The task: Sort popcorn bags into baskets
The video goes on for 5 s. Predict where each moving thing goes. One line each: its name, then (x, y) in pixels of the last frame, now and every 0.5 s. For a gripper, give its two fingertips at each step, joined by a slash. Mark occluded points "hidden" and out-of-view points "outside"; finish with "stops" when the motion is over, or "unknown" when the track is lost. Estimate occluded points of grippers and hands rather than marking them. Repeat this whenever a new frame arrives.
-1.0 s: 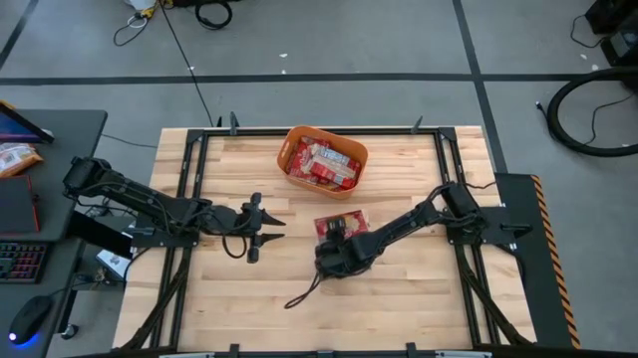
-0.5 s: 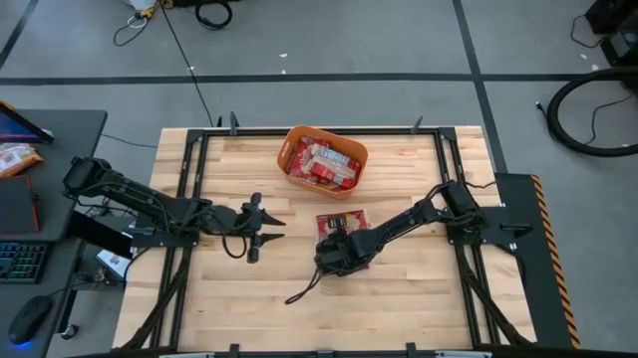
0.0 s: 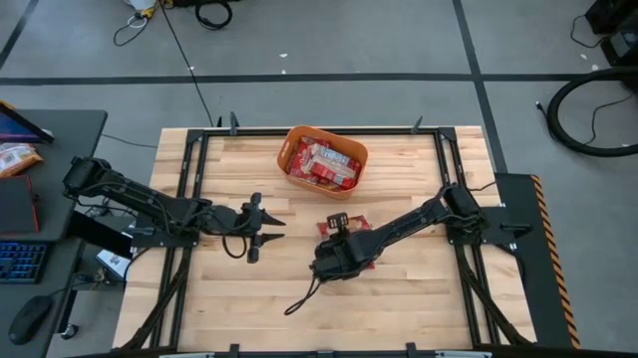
red popcorn bag with popcorn picture: (345, 232) (338, 199) (331, 166) (332, 157) stops
red popcorn bag with barcode: (347, 256) (347, 256) (347, 256) (347, 256) (347, 256) (347, 256) (350, 256) (348, 254) (340, 239) (323, 200) (322, 160)
robot's right gripper: (336, 241)/(336, 240) (328, 198)/(328, 197) (319, 155)/(320, 154) (319, 177)/(321, 168) (328, 248)/(327, 238) (329, 265)/(328, 255) (328, 265)/(327, 254) (329, 261)/(329, 260) (324, 244)/(324, 244) (302, 200)/(302, 200) (303, 143)/(303, 143)

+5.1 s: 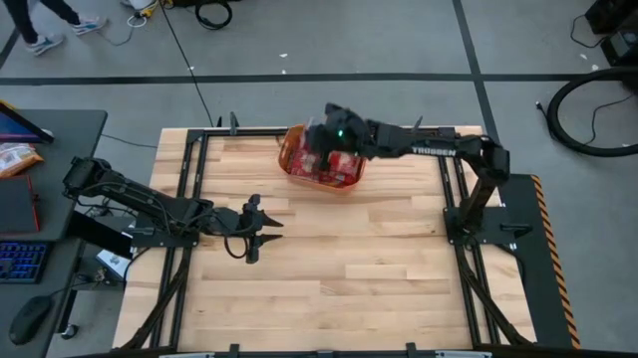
red popcorn bag with barcode: (323, 152) (325, 159) (329, 161) (333, 163) stops
robot's left gripper: (284, 226)/(284, 236) (284, 226)/(284, 236) (284, 226)/(284, 236) (284, 226)/(284, 236) (279, 222)/(278, 232) (256, 210)/(255, 220) (244, 202)/(243, 211) (241, 198)/(240, 208) (238, 191)/(239, 201) stops
robot's right gripper: (306, 137)/(306, 136) (320, 150)/(320, 148) (310, 151)/(311, 145) (350, 158)/(352, 152) (375, 169)/(378, 164) (387, 174)/(388, 169) (391, 178)/(392, 173) (391, 184)/(392, 179) (390, 185)/(391, 181) (389, 196)/(389, 191) (389, 195)/(389, 191)

